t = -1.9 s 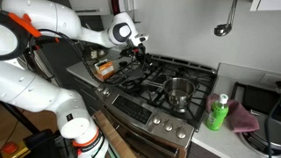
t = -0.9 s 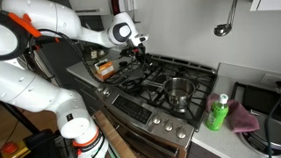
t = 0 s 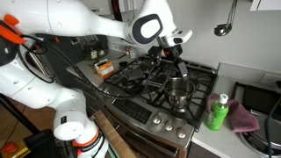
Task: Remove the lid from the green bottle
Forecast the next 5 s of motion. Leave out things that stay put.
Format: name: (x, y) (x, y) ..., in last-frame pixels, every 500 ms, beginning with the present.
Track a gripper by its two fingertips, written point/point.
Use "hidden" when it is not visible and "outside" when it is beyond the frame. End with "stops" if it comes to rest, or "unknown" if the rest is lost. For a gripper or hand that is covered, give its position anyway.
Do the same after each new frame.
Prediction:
gripper: (186, 80)/(180, 72) (190, 86)/(185, 76) (191, 86)/(185, 76) (202, 93)/(195, 80) (212, 97)/(199, 82) (211, 96)/(199, 81) (218, 100)/(201, 87) (227, 102)/(207, 88) (232, 105)/(211, 92) (232, 106)/(215, 96) (227, 103)/(216, 97)

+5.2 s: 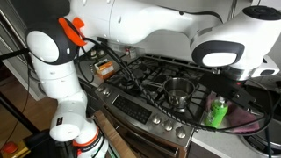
gripper: (226, 102)/(218, 98) (228, 102)/(220, 98) (225, 101)/(218, 97) (224, 99)/(216, 95) (228, 94)/(220, 91) (233, 115)/(224, 109) (228, 142)/(222, 133) (229, 141)/(222, 132) (231, 143)/(224, 135) (232, 150)/(225, 144) (233, 150)/(221, 140)

